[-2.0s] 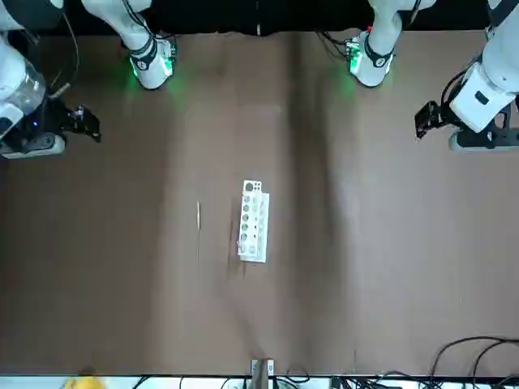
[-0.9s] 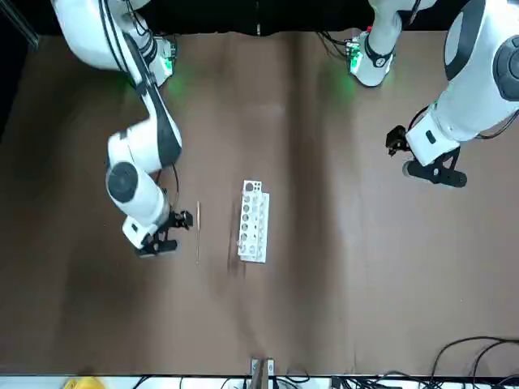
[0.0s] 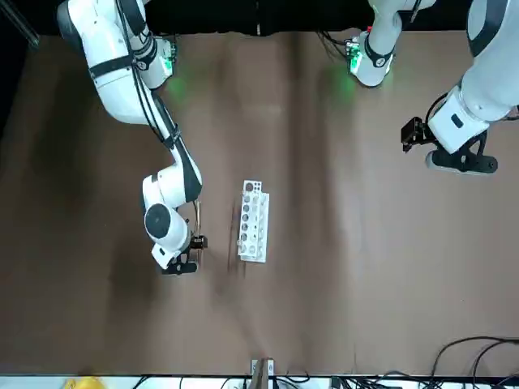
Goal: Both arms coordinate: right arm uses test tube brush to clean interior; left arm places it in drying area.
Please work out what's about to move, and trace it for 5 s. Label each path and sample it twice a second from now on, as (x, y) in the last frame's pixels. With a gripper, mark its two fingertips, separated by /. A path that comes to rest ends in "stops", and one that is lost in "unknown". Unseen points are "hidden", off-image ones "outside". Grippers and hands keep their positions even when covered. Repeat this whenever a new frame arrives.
thin test tube brush: (199, 228) (199, 228) (199, 228) (199, 228) (199, 228) (199, 227) (197, 224) (189, 223) hidden hidden hidden
left gripper: (205, 245)/(186, 245) (206, 243)/(190, 243) (204, 241)/(195, 241) (201, 241)/(197, 241) (200, 241)/(197, 241) (201, 240)/(198, 241) (201, 237)/(198, 238) (196, 234)/(192, 236) (195, 233)/(193, 236) (197, 235)/(196, 238) (210, 235)/(209, 239)

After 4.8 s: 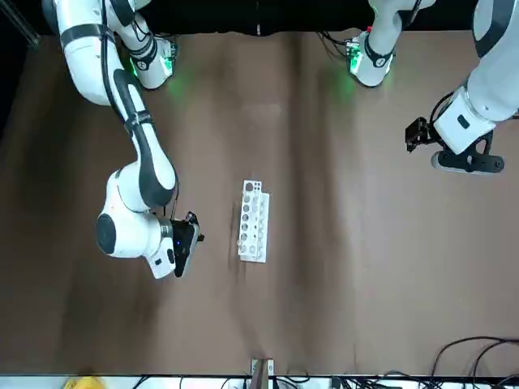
thin test tube brush: hidden (218, 233) (225, 235) (232, 228) (236, 223) (236, 223) stops
left gripper: (204, 236)/(203, 240) (219, 234)/(219, 238) (229, 235)/(229, 239) (236, 227)/(236, 232) (239, 220)/(239, 225) stops

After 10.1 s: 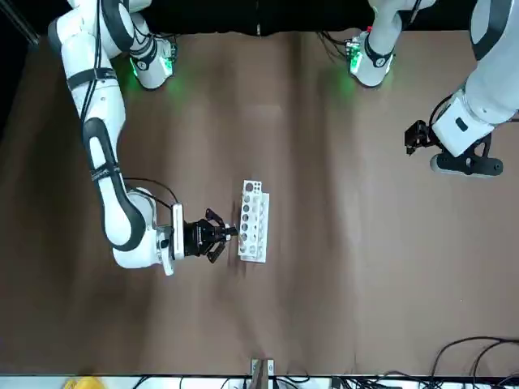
thin test tube brush: (236, 232) (237, 233) (237, 234) (237, 234) (236, 233) (235, 232) (233, 229) (223, 226) (196, 232) (180, 239) (172, 241)
left gripper: (238, 229)/(238, 233) (238, 232)/(238, 236) (239, 233)/(239, 237) (240, 234)/(240, 238) (238, 233)/(238, 237) (236, 232)/(236, 236) (235, 227)/(235, 232) (224, 223)/(224, 228) (199, 230)/(199, 235) (185, 238)/(185, 243) (179, 242)/(178, 246)
right gripper: (408, 154)/(445, 153) (406, 155)/(444, 154) (393, 151)/(427, 160) (375, 154)/(402, 173) (352, 169)/(365, 197) (328, 183)/(328, 221) (299, 213)/(299, 252) (269, 225)/(273, 263) (253, 227)/(257, 263) (244, 229)/(248, 262) (239, 232)/(243, 260)

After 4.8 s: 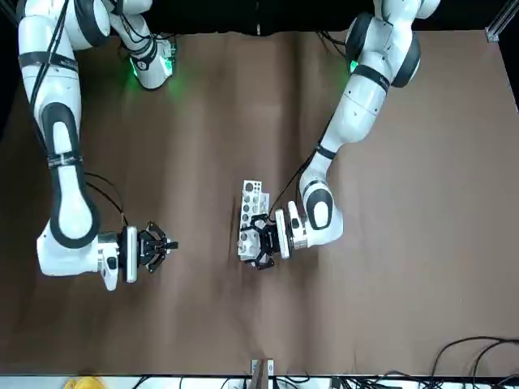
thin test tube brush: (173, 242) (171, 238) (167, 229) (169, 224) (172, 219) (180, 221) (187, 226) (190, 227) stops
clear glass test tube: (241, 245) (241, 245) (241, 245) (241, 245) (242, 245) (241, 246) (239, 247) (242, 249) (251, 245) (258, 237) (263, 233)
left gripper: (178, 243)/(178, 247) (179, 241)/(178, 245) (178, 240)/(177, 244) (177, 239)/(177, 243) (176, 238)/(177, 242) (182, 240)/(182, 244) (189, 245)/(188, 249) stops
right gripper: (240, 230)/(244, 262) (238, 236)/(241, 257) (238, 239)/(239, 253) (237, 239)/(238, 252) (237, 240)/(238, 251) (236, 242)/(236, 253) (233, 242)/(234, 254) (236, 244)/(240, 255) (245, 248)/(250, 257) (253, 247)/(256, 255) (259, 242)/(259, 247)

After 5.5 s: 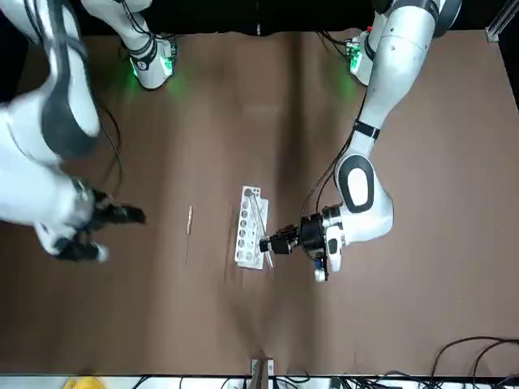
clear glass test tube: (263, 231) (263, 231) (266, 235) (259, 228) (261, 226) (264, 233) (260, 241) (258, 245) stops
left gripper: (144, 214)/(144, 220) (100, 151)/(99, 157) (87, 135)/(85, 141) (84, 131)/(83, 137) (86, 132)/(85, 138) (86, 134)/(85, 140) (84, 137)/(82, 142) (80, 138)/(79, 144) stops
right gripper: (260, 243)/(260, 248) (264, 239)/(263, 248) (267, 239)/(266, 249) (258, 228)/(256, 238) (260, 224)/(256, 235) (263, 231)/(260, 242) (258, 239)/(257, 249) (256, 244)/(254, 254) stops

